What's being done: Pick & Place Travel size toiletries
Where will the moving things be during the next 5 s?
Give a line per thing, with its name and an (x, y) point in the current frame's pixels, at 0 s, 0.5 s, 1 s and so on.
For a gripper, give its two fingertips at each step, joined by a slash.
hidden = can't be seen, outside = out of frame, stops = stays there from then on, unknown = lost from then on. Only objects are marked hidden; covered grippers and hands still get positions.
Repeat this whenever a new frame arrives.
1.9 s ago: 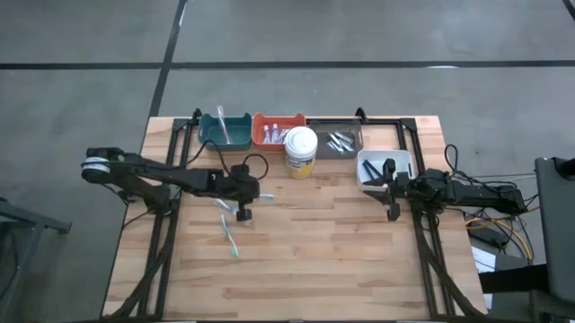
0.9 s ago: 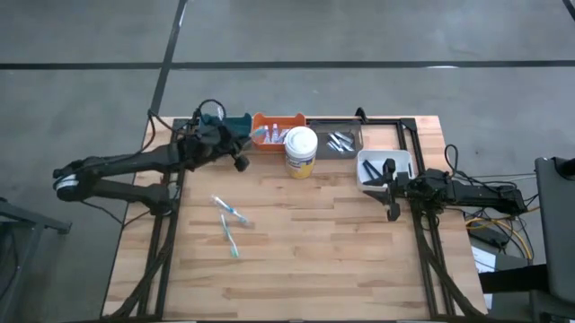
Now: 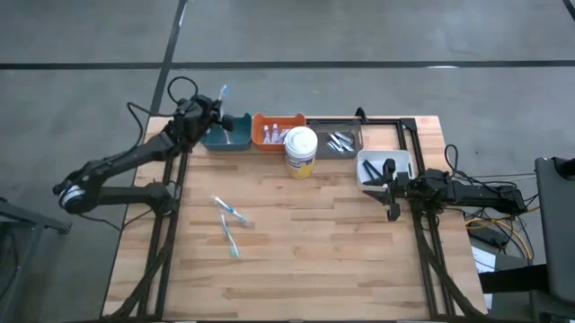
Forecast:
light blue wrapped toothbrush: (219, 104) (208, 112) (210, 114) (211, 118) (213, 121) stops
robot's left gripper: (217, 101)/(218, 101) (206, 108)/(206, 108) (208, 108)/(208, 108) (219, 106)/(220, 106) (216, 110)/(217, 110) (210, 116)/(216, 115) (220, 111)/(227, 111) (235, 112)/(241, 115) (259, 134)/(263, 141) (267, 163)/(268, 171) (271, 164)/(272, 173)

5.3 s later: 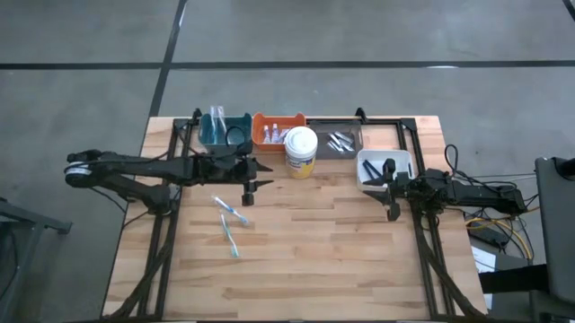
blue and white wrapped toothbrush: (231, 210) (231, 210) (231, 210) (231, 210) (231, 210) (231, 210) (233, 210) (242, 207) (251, 204) (259, 200) (261, 194)
robot's left gripper: (271, 168)/(272, 177) (274, 174)/(274, 184) (251, 199)/(249, 208) (246, 204)/(244, 213) (240, 206)/(238, 215) (240, 208)/(238, 216) (238, 209)/(237, 217) (242, 211)/(242, 211) (255, 209)/(255, 209) (268, 201)/(268, 201) (270, 194)/(270, 194)

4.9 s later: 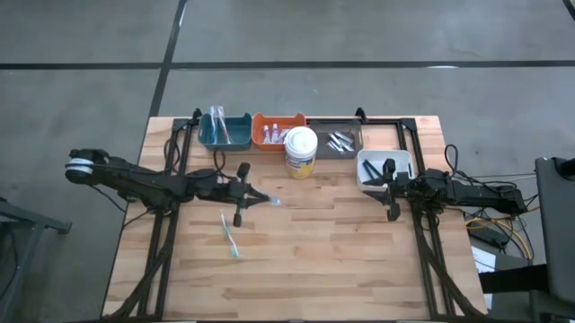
blue and white wrapped toothbrush: (261, 197) (261, 179) (253, 146) (236, 114) (226, 103) (228, 106) (230, 109) (232, 114) (235, 122) stops
robot's left gripper: (270, 196)/(270, 197) (270, 175)/(270, 175) (262, 140)/(262, 141) (239, 106)/(239, 106) (229, 96)/(230, 96) (236, 96)/(236, 96) (233, 103)/(234, 103) (231, 107)/(231, 107) (229, 109)/(233, 108) (231, 98)/(236, 99) (253, 120)/(257, 123)

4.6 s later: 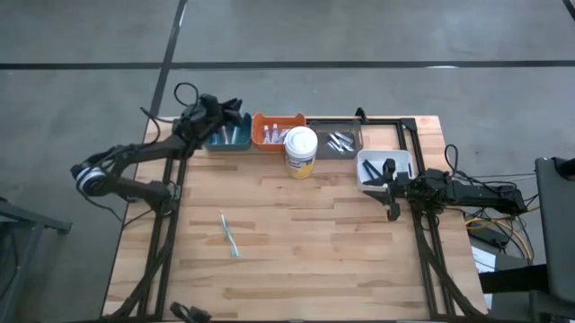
green wrapped toothbrush: (229, 235) (229, 235) (229, 235) (229, 235) (229, 235) (229, 235) (229, 235) (231, 235) (235, 234) (241, 232) (250, 228)
robot's left gripper: (235, 99)/(239, 100) (258, 128)/(261, 133) (266, 175)/(267, 181) (264, 211)/(262, 218) (258, 217)/(256, 224) (247, 229)/(245, 235) (236, 231)/(234, 238) (230, 232)/(227, 238) (235, 231)/(233, 234) (241, 230)/(241, 232) (249, 229)/(249, 231)

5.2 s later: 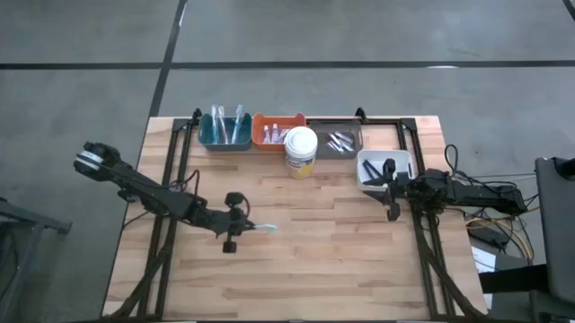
green wrapped toothbrush: (254, 227) (263, 224) (267, 208) (261, 174) (252, 145) (244, 126) (235, 107) (234, 107) (234, 113) (234, 116) (236, 121)
robot's left gripper: (255, 226)/(255, 228) (267, 224)/(267, 226) (269, 210)/(269, 211) (260, 168)/(261, 169) (250, 136)/(251, 137) (234, 113)/(235, 114) (231, 106)/(232, 106) (234, 111)/(235, 111) (233, 116)/(234, 117) (235, 117)/(238, 118) (233, 110)/(239, 112)

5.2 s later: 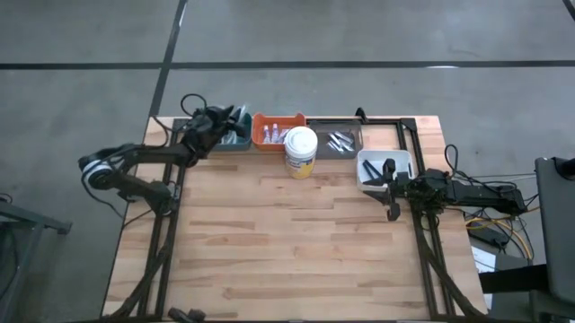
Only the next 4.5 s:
robot's left gripper: (233, 107)/(239, 109) (238, 108)/(244, 111) (256, 124)/(261, 129) (267, 139)/(270, 146) (268, 156)/(269, 164) (245, 163)/(246, 172) (239, 170)/(240, 178) (233, 173)/(233, 182) (224, 176)/(224, 184) (224, 177)/(224, 186)

